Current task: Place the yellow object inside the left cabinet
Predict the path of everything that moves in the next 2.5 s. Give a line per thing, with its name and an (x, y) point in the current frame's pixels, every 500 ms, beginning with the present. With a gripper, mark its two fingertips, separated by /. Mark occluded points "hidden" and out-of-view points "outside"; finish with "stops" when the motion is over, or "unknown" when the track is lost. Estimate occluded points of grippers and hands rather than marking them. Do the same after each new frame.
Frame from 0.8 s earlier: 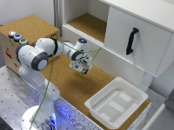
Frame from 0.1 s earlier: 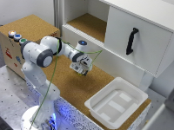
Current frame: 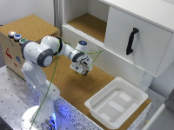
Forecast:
small yellow object: (80, 73) (80, 73) (80, 73) (81, 64) (81, 48) (82, 35)
gripper: (86, 71)/(78, 67) (85, 71)/(79, 68) (83, 71)/(80, 70) (84, 65)/(82, 63) (82, 47)/(79, 46) (84, 32)/(81, 31)

